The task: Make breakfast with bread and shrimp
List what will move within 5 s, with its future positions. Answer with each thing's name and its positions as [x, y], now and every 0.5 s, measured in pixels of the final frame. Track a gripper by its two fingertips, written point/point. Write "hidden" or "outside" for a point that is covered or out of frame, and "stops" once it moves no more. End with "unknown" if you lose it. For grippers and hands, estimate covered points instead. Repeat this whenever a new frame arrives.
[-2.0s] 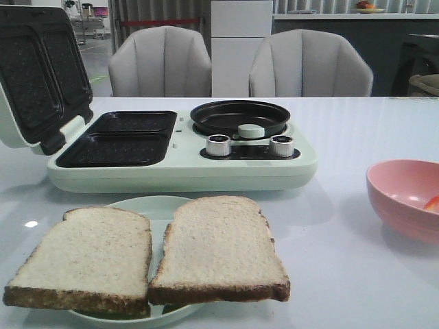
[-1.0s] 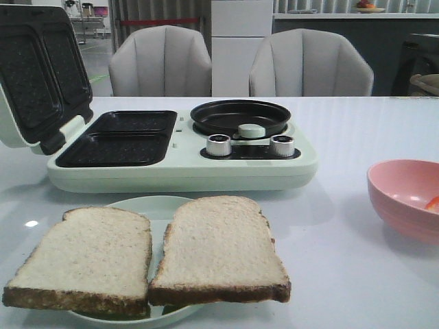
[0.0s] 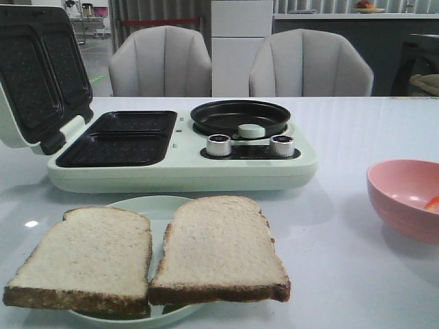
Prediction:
bread slice: [85, 259] [85, 259] [85, 259] [85, 259] [86, 259] [94, 238] [109, 149] [123, 61] [145, 71] [153, 78] [141, 99]
left gripper: outside outside outside [18, 239]/[6, 321] [41, 239]/[32, 314] [54, 225]/[49, 281] [64, 129]/[61, 173] [75, 34]/[73, 64] [113, 42]/[112, 65] [128, 57]/[130, 75] [119, 88]/[119, 104]

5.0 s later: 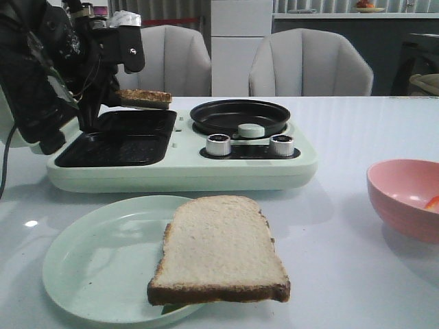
bread slice: [141, 99] [136, 113] stops
bread slice: [219, 250] [219, 250] [219, 250] [219, 250] [219, 250] [219, 250] [219, 250] [219, 250] [221, 247] [228, 231] [197, 157]
left gripper: [119, 88]/[119, 104] [113, 101]/[117, 122] outside outside outside outside outside outside outside outside outside
right gripper: outside outside outside outside outside outside [277, 212]/[340, 240] [238, 220]/[295, 244] [218, 228]/[276, 243] [227, 206]/[268, 214] [201, 132]/[233, 139]

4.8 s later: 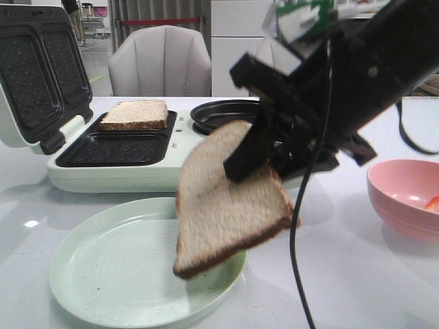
bread slice: [229, 199] [137, 79] [111, 113] [105, 137] [108, 143] stops
mint green sandwich maker lid: [38, 79] [38, 79] [38, 79] [38, 79] [38, 79] [38, 79] [38, 79] [38, 79] [38, 79] [38, 79] [57, 84]
right gripper: [230, 173]/[264, 178] [146, 57]/[174, 68] [115, 91]/[146, 107] [129, 87]/[165, 100] outside outside [381, 51]/[398, 67] outside outside outside outside

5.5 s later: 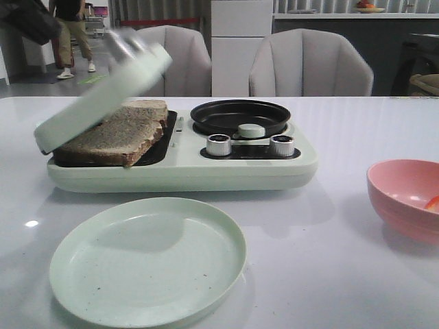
mint green sandwich maker lid: [104, 97] [109, 107] [114, 118] stops
pink bowl: [418, 200] [418, 200] [418, 200] [418, 200] [418, 200] [421, 199] [410, 156] [351, 62] [289, 33] [255, 54] [248, 32]
shrimp: [435, 205] [435, 205] [435, 205] [435, 205] [435, 205] [436, 204] [423, 163] [353, 77] [284, 63] [252, 88] [244, 64]
shrimp: hidden hidden hidden hidden hidden hidden [431, 136] [372, 72] [302, 56] [269, 83] [261, 59]
right gripper: outside outside outside outside outside [435, 147]/[438, 168] [436, 128]/[438, 144] [383, 47]/[394, 53] [290, 21]/[306, 19] [239, 56]/[249, 47] [230, 40]/[238, 30]

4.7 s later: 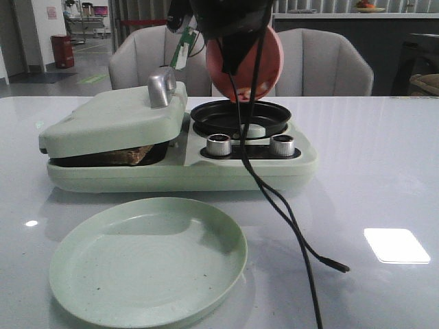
pink bowl: [245, 62] [250, 13] [245, 38] [244, 43] [248, 31] [247, 8] [247, 42] [250, 69] [241, 10] hidden hidden
shrimp: [243, 94] [245, 45] [240, 71] [241, 76] [244, 65] [240, 31] [241, 76] [244, 103] [227, 43] [224, 82] [213, 105]
shrimp: [259, 89] [262, 41] [257, 67] [257, 71] [260, 61] [258, 27] [259, 72] [260, 99] [247, 40] hidden hidden
right gripper: [230, 71]/[237, 60] [230, 20]/[238, 11] [225, 49]/[233, 38] [224, 54]/[232, 43] [228, 44]/[236, 33] outside [229, 53]/[237, 42] [232, 82]/[239, 70] [222, 18]/[230, 8] outside outside

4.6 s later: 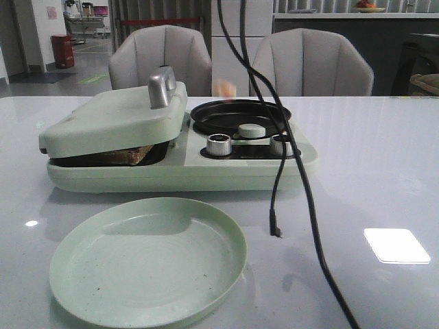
pink bowl: hidden hidden hidden hidden hidden hidden [418, 56] [417, 153] [413, 193] stops
shrimp: [224, 89] [211, 107] [203, 118] stops
shrimp: hidden hidden hidden [237, 112] [229, 123] stops
right gripper: outside outside outside outside outside outside outside [437, 117]/[438, 141] [423, 121]/[432, 141] [399, 70]/[415, 87] outside

